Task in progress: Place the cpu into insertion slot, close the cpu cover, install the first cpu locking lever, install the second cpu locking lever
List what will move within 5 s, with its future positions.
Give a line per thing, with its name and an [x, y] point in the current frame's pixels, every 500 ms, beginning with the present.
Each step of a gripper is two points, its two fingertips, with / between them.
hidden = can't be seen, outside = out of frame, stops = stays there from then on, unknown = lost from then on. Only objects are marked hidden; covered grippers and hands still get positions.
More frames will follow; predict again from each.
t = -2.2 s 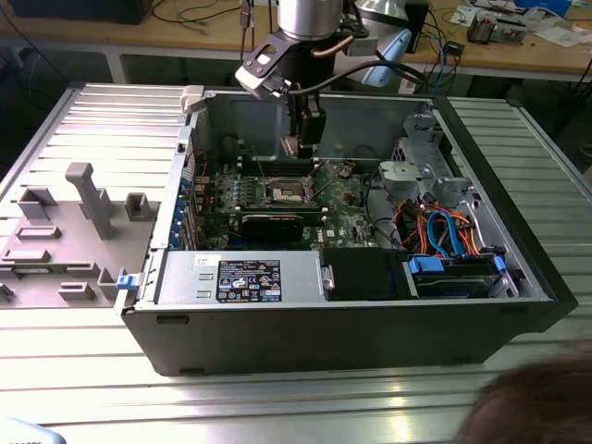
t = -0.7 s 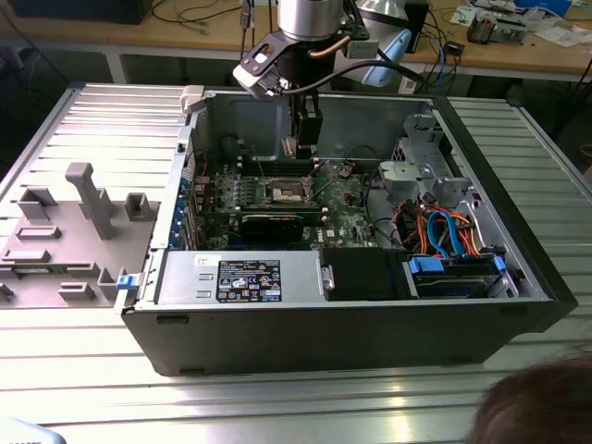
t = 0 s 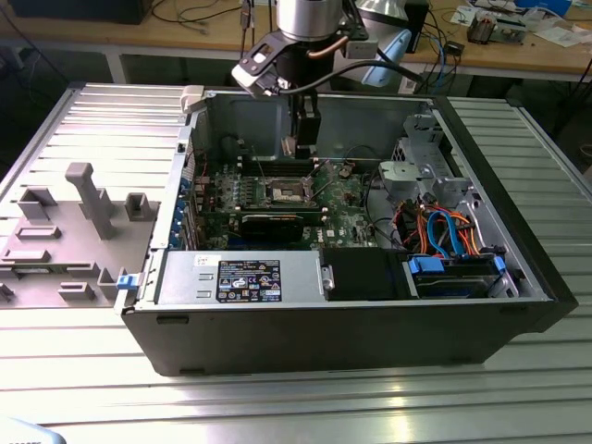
silver CPU chip: [299, 146] [297, 147] [296, 149] [294, 152] [293, 157] [292, 160] [292, 162] [292, 165] [291, 169] [290, 172] [289, 177]
gripper: [301, 159]/[297, 141] [299, 160]/[296, 142] [296, 160]/[293, 142] [295, 164]/[293, 145] [295, 170]/[292, 152] [294, 173]/[292, 154] [294, 175]/[292, 157] [294, 177]/[291, 159] [293, 179]/[291, 161] [293, 184]/[290, 166] [292, 189]/[290, 171]

